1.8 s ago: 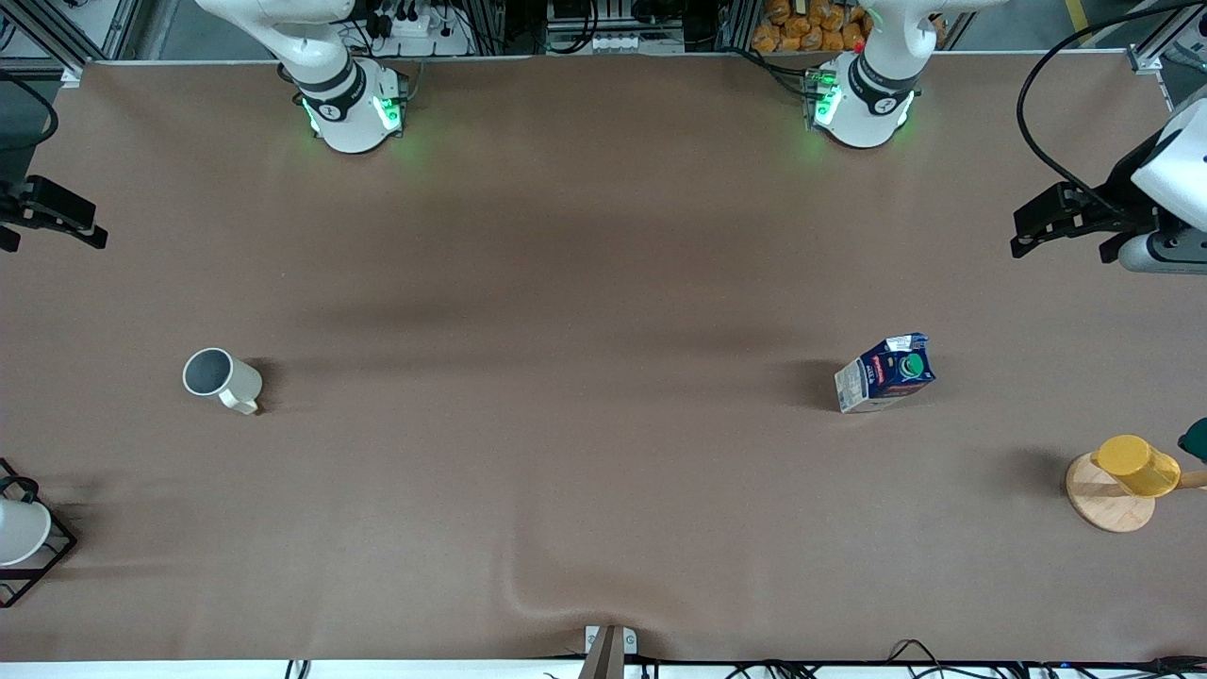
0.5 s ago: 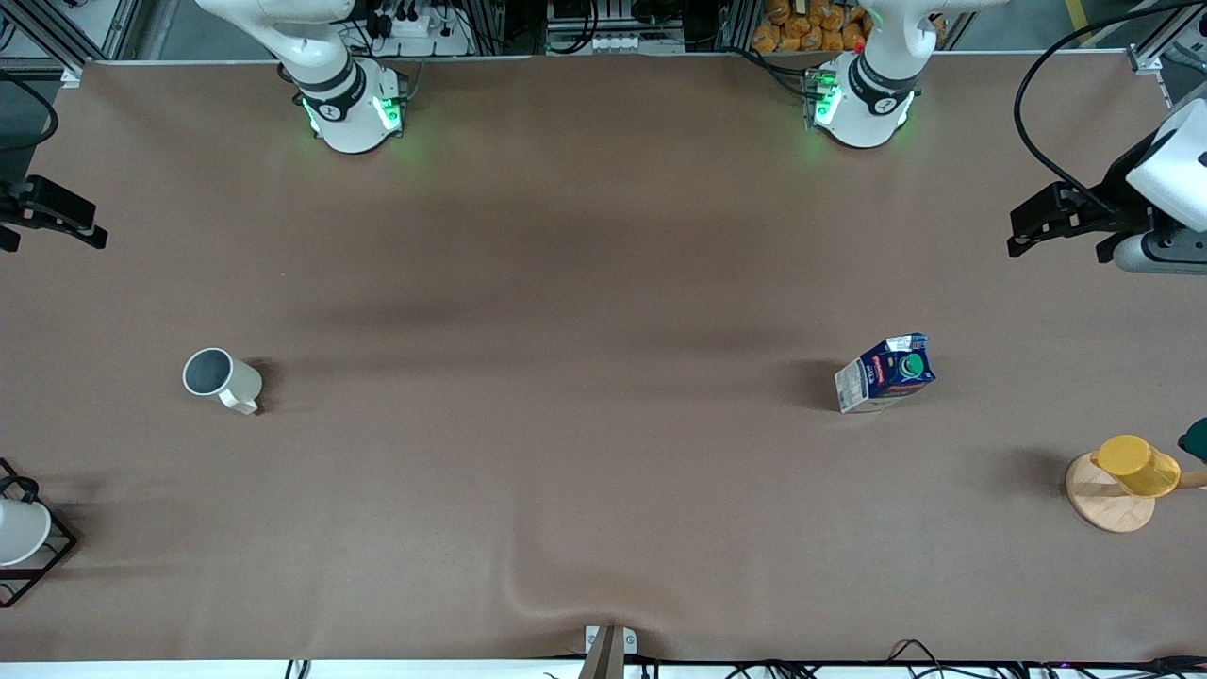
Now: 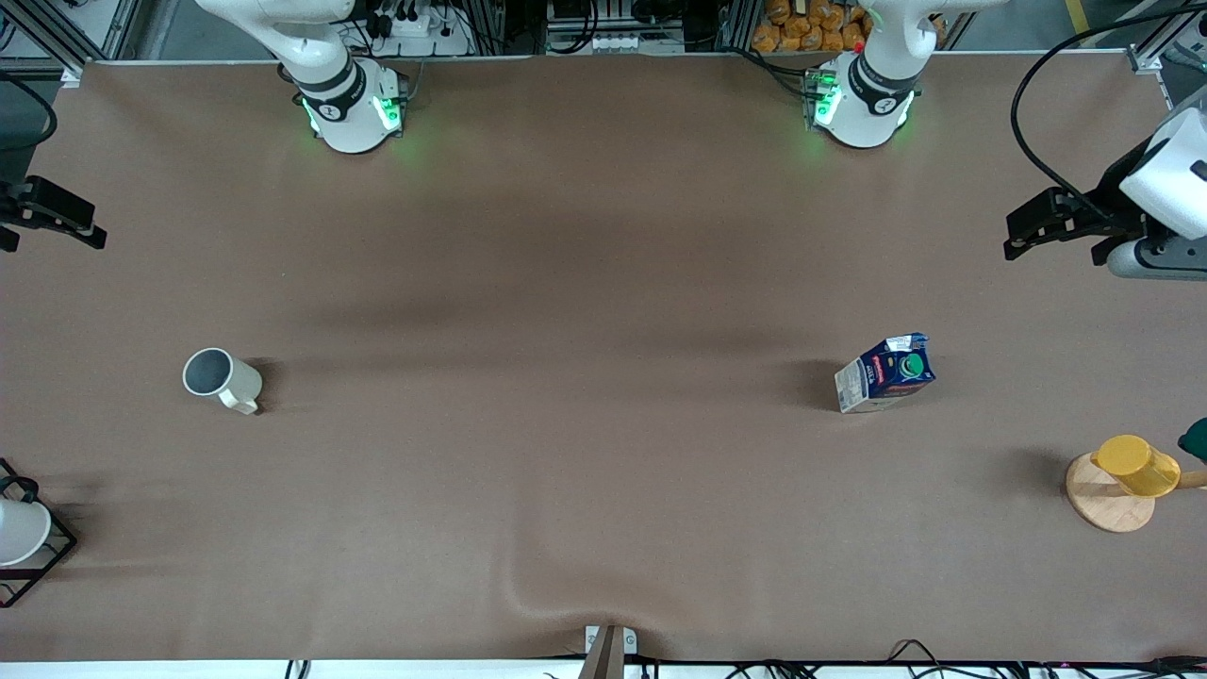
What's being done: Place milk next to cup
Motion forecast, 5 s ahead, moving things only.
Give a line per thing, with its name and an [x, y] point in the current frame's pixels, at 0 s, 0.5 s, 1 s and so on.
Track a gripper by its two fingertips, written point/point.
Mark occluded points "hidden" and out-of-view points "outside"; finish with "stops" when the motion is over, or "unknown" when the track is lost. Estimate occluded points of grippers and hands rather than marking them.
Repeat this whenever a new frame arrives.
grey mug: [223, 379] [223, 379] [223, 379] [223, 379] [223, 379] [223, 379] [223, 379] [228, 386] [217, 398] [305, 406] [397, 415]
blue and white milk carton: [884, 373] [884, 373] [884, 373] [884, 373] [884, 373] [884, 373] [884, 373] [884, 373] [890, 383] [898, 368] [907, 353]
robot's left gripper: [1009, 255]/[1089, 258] [989, 297]/[1064, 300] [944, 358]/[1008, 353] [916, 372]/[977, 363] [910, 382]/[970, 373] [891, 379]/[947, 368] [882, 369]/[936, 359] [878, 368]/[921, 360] [891, 374]/[919, 369] [909, 360]/[941, 354] [910, 345]/[943, 339]
robot's right gripper: [19, 244]/[100, 241] [11, 248]/[90, 247] [62, 282]/[133, 280] [79, 310]/[141, 313] [113, 367]/[171, 366] [134, 387]/[185, 379] [167, 385]/[210, 378] [198, 382]/[208, 380] [187, 398]/[189, 398] [241, 418]/[243, 416] [367, 427]/[369, 426]

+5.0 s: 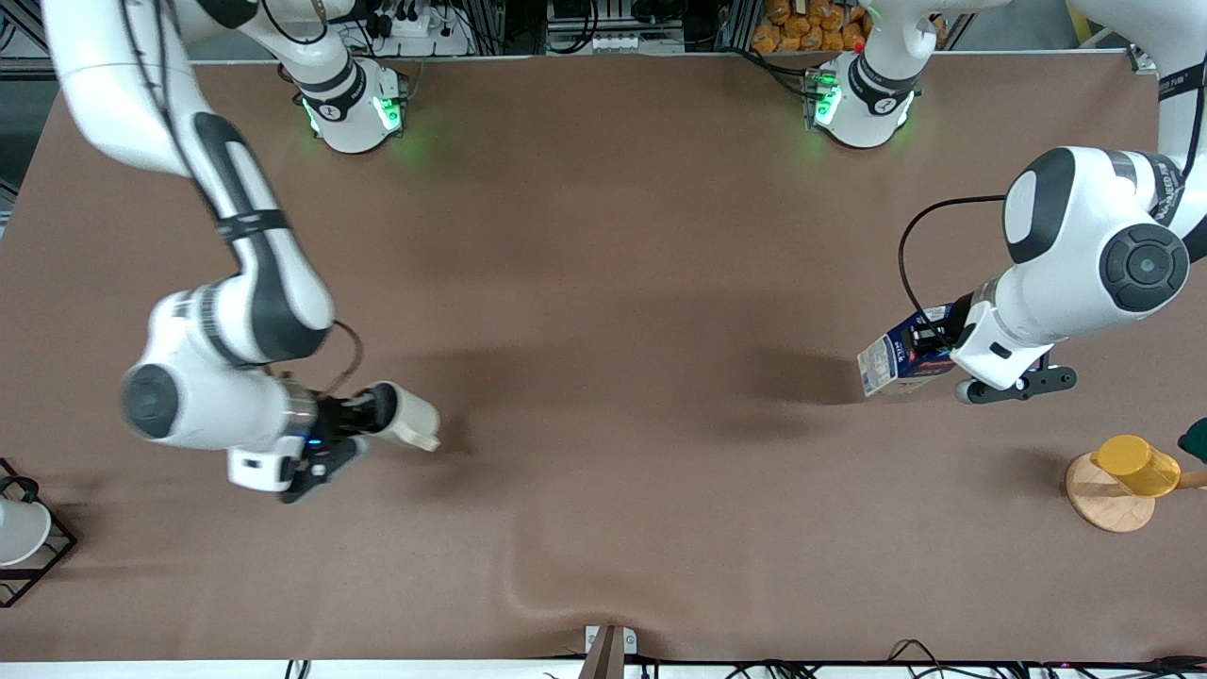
grey mug: [402, 415] [478, 409] [554, 404] [569, 383] [573, 377] [573, 377] [573, 377] [573, 377] [570, 379] [563, 381] [557, 384]
blue and white milk carton: [907, 353] [909, 351] [911, 349] [911, 349] [913, 351] [834, 326] [745, 311] [647, 311] [599, 310] [588, 308] [577, 306]
robot's left gripper: [910, 345]/[943, 339] [912, 342]/[945, 336] [913, 342]/[946, 336] [914, 342]/[947, 337] [916, 343]/[948, 337] [864, 325]/[897, 318] [730, 272]/[764, 267] [625, 273]/[658, 272] [557, 276]/[588, 276] stops
robot's right gripper: [374, 428]/[376, 426] [495, 426]/[497, 425] [529, 409]/[531, 408] [545, 379]/[548, 379] [539, 363]/[567, 363] [420, 350]/[480, 354] [187, 323]/[252, 323] [128, 300]/[193, 299] [129, 281]/[197, 274] [128, 278]/[197, 270] [117, 275]/[186, 271]

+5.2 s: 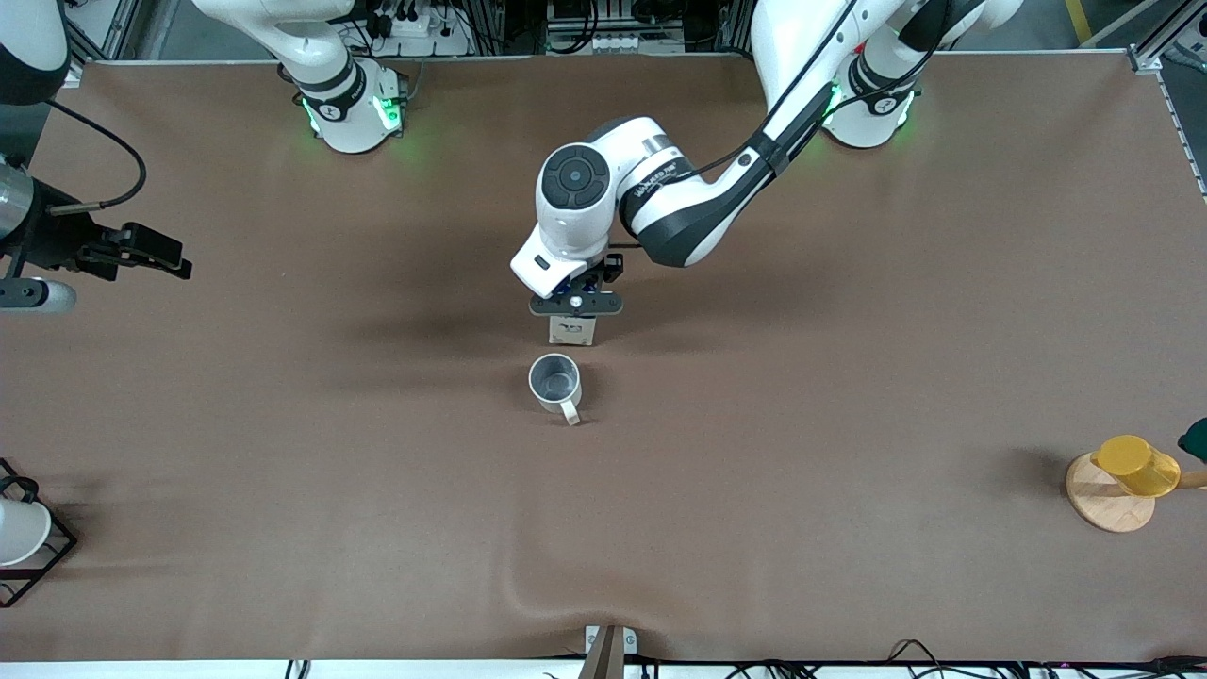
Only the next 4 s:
robot's left gripper: [558, 282]/[588, 282] [555, 291]/[586, 291] [546, 298]/[589, 297] [540, 310]/[597, 305] [646, 334]/[709, 321] [814, 372]/[878, 353] [878, 357]/[943, 332] [960, 317]/[1034, 307] [1005, 267]/[1082, 268]
robot's right gripper: [118, 273]/[186, 271] [118, 270]/[186, 269] [117, 271]/[186, 269] [99, 271]/[171, 270] [81, 265]/[154, 266] stops

